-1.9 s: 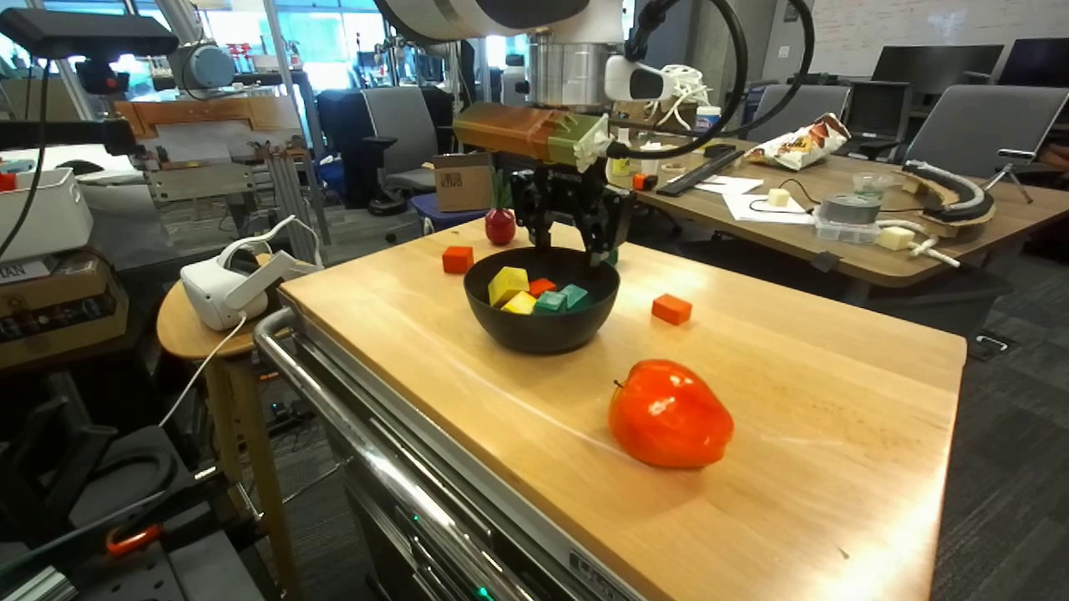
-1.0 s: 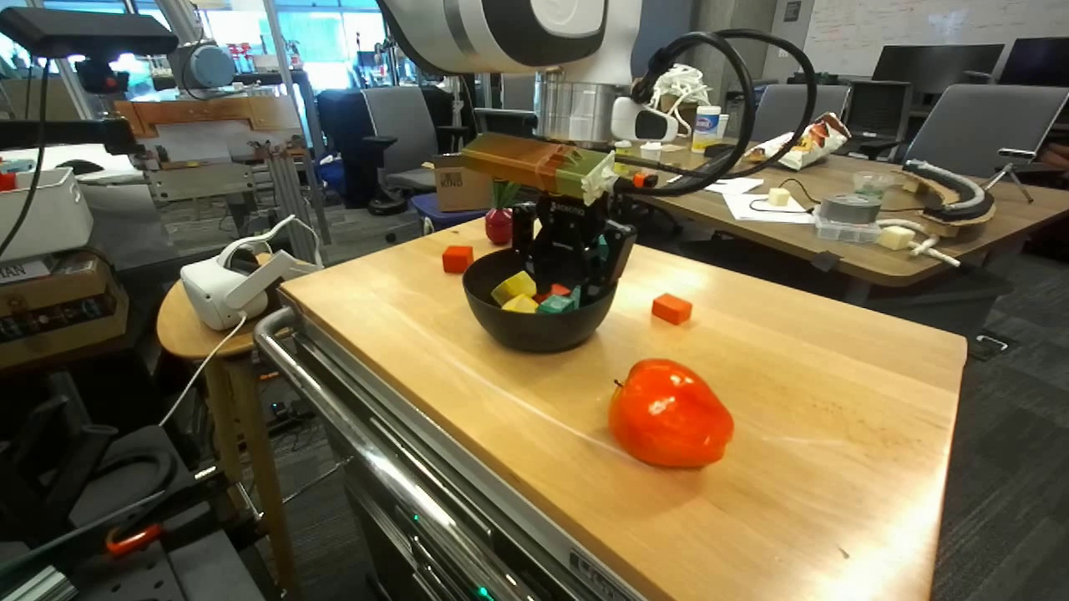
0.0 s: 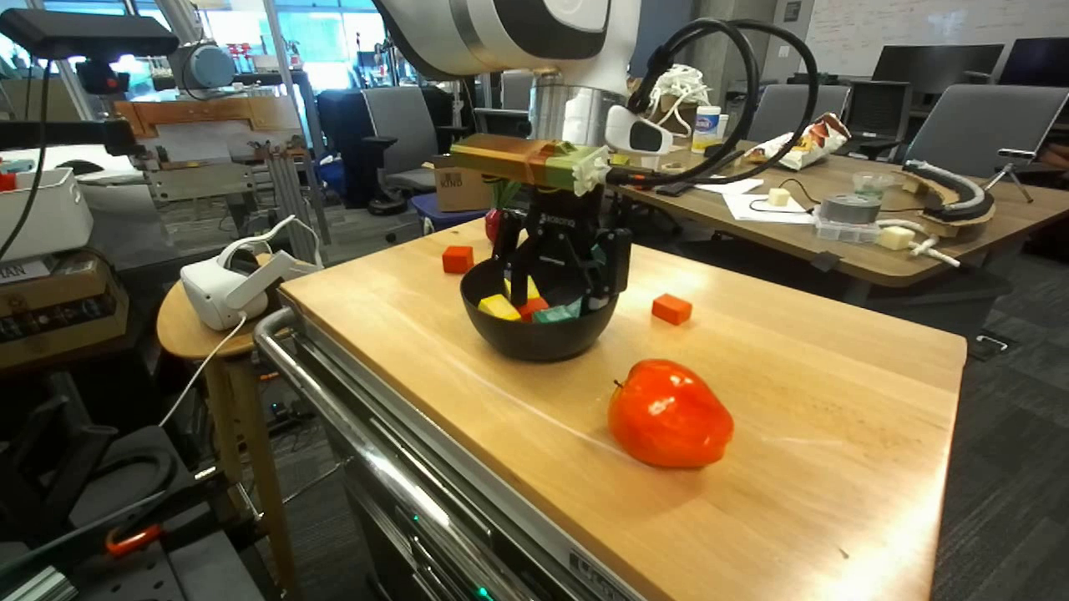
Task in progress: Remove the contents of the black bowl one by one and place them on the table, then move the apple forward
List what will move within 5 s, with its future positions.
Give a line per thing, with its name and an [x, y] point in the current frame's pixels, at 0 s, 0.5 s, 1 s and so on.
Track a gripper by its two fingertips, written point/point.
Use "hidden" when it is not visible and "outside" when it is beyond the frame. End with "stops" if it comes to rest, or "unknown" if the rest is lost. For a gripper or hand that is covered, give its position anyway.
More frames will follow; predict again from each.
green block: [551, 321] [542, 322] [587, 298] [637, 272] [687, 245] [690, 265] [693, 285] stops
yellow block: [499, 312] [501, 320] [505, 321] [509, 321] [513, 321] [513, 321] [513, 321] [513, 321] [513, 321] [513, 321] [525, 319]
red block: [533, 312] [539, 311] [542, 312] [544, 313] [546, 314] [546, 314] [546, 314] [546, 314] [546, 314] [546, 314] [556, 311]
gripper: [584, 332]/[521, 311] [559, 336]/[524, 323] [571, 316]/[546, 307] [649, 193]/[622, 192] [692, 246]/[667, 247] [689, 286]/[664, 284] [715, 255]/[658, 255] [646, 219]/[578, 208] [593, 218]/[525, 195] [585, 259]/[518, 236] [585, 313]/[520, 288]

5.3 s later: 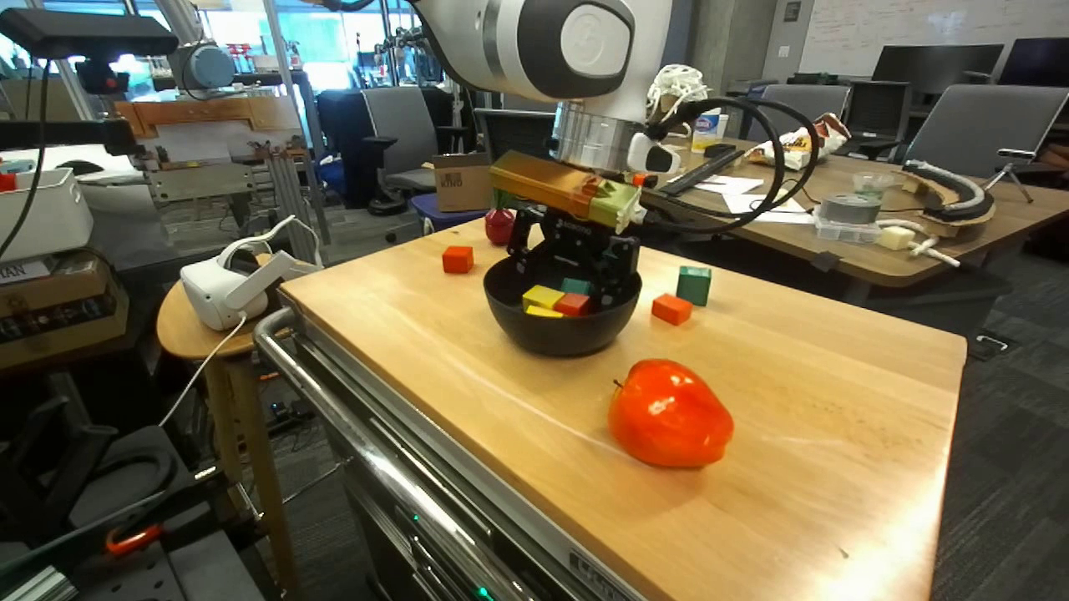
yellow block: [543, 302] [549, 299] [584, 294] [634, 286] [683, 278] [687, 306] [684, 339] stops
red block: [571, 307] [577, 304] [615, 298] [668, 288] [721, 278] [723, 315] [717, 358] stops
gripper: [592, 322]/[529, 297] [592, 320]/[542, 302] [607, 299]/[556, 283] [675, 190]/[613, 191] [753, 264]/[681, 261] [745, 364]/[682, 337] [743, 364]/[676, 332] [733, 236]/[658, 222] [604, 131]/[543, 117] [607, 158]/[544, 144] [597, 226]/[533, 209]

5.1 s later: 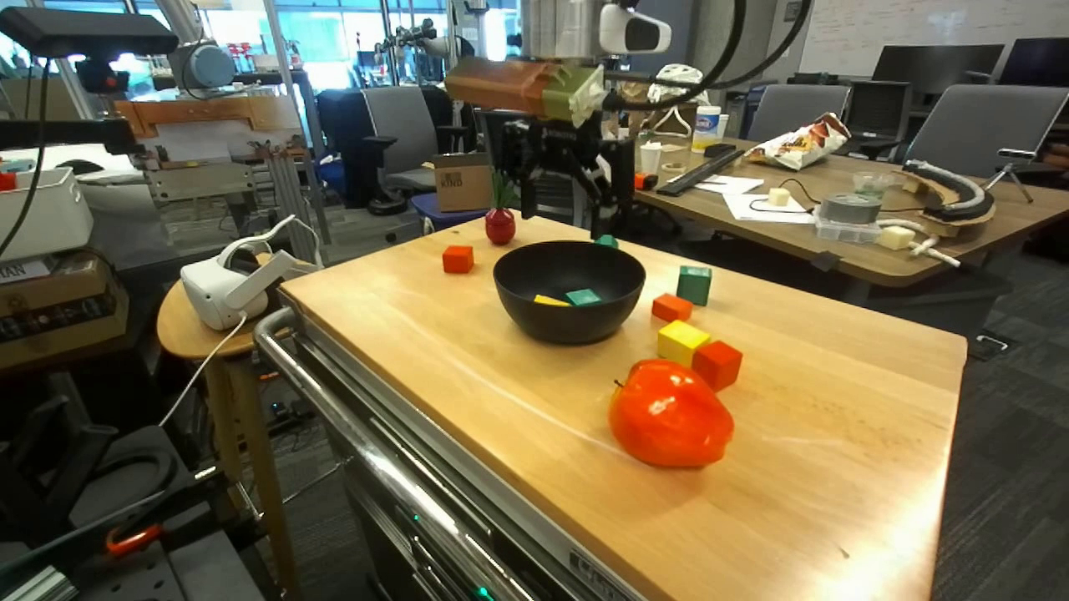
yellow block: [551, 307] [551, 307] [551, 308] [550, 311] [543, 301] [495, 227] [448, 154] [399, 208] [389, 255] [392, 285] [397, 299]
gripper: [596, 238]/[531, 221] [593, 289]/[529, 272] [582, 316]/[517, 298] [587, 330]/[519, 318] [574, 329]/[533, 324] [573, 249]/[539, 248] [468, 166]/[436, 163] [417, 222]/[385, 216] [409, 268]/[375, 264] [412, 299]/[378, 299] [453, 273]/[394, 272]

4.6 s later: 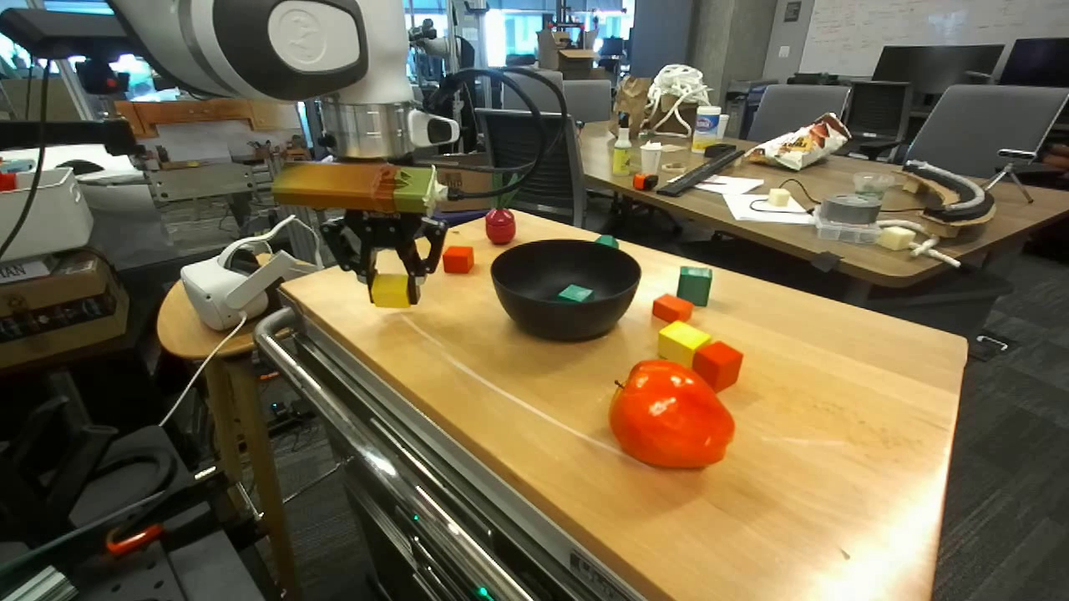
green block: [575, 299] [575, 299] [575, 299] [575, 299] [575, 299] [575, 299] [575, 299] [573, 285] [534, 234] [420, 235] [359, 267]
gripper: [414, 301]/[378, 301] [472, 255]/[405, 255] [582, 170]/[509, 181] [619, 231]/[551, 231] [613, 262]/[545, 258] [601, 306]/[535, 296] [603, 310]/[551, 303] [595, 299]/[569, 296] [563, 219]/[536, 221] [428, 244]/[401, 245] [374, 272]/[347, 272]

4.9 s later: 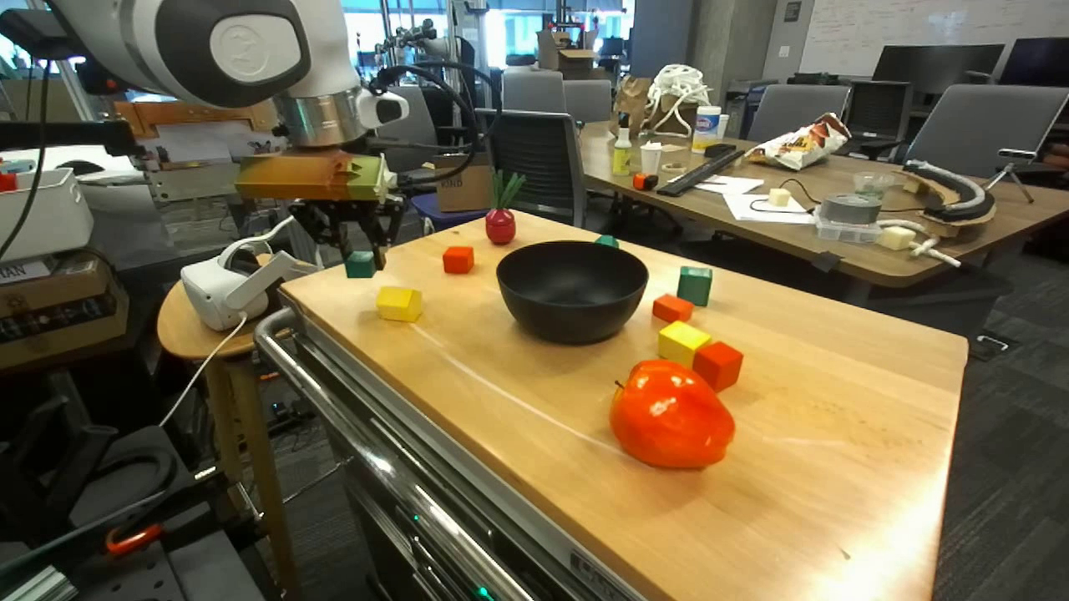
red apple: [670, 414] [670, 414] [670, 414] [670, 414] [670, 414] [670, 414] [670, 414] [670, 414] [668, 408] [694, 391] [722, 296]
gripper: [379, 266]/[353, 267] [376, 276]/[344, 275] [417, 244]/[355, 242] [555, 184]/[478, 203] [597, 183]/[512, 206] [662, 202]/[560, 228] [722, 328]/[601, 325] [714, 411]/[601, 385] [711, 422]/[611, 386] [727, 411]/[635, 383] [774, 224]/[673, 252]

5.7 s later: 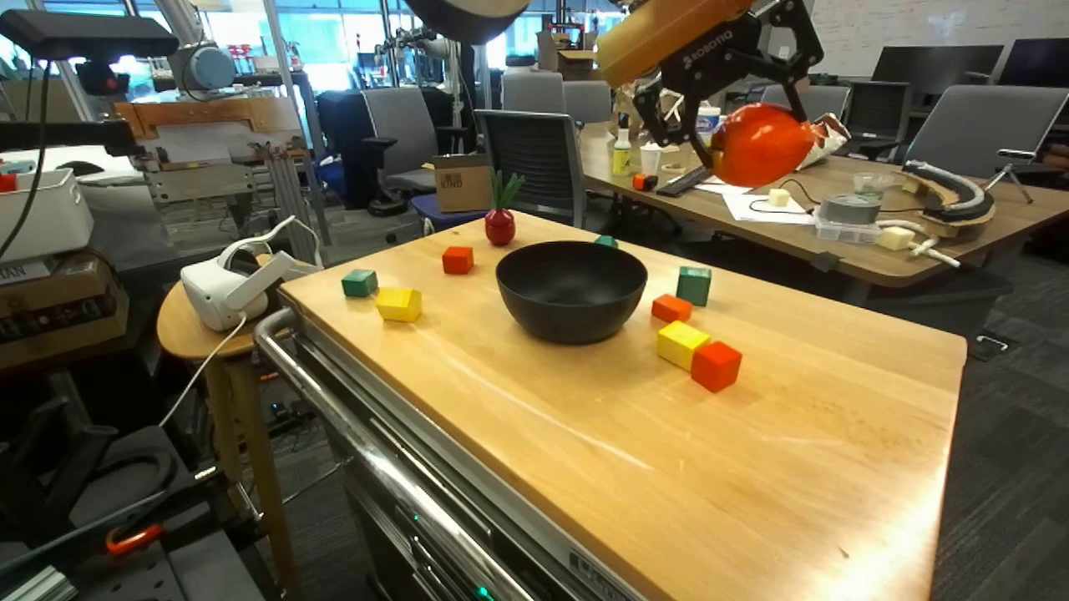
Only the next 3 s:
red apple: [760, 145] [801, 217] [823, 267] [813, 285] [803, 304] [808, 306] [813, 307]
gripper: [795, 121]/[713, 163] [835, 199]/[756, 230] [861, 255]/[777, 274] [850, 277]/[767, 289] [842, 296]/[760, 307] [845, 253]/[752, 269] [786, 150]/[685, 167]

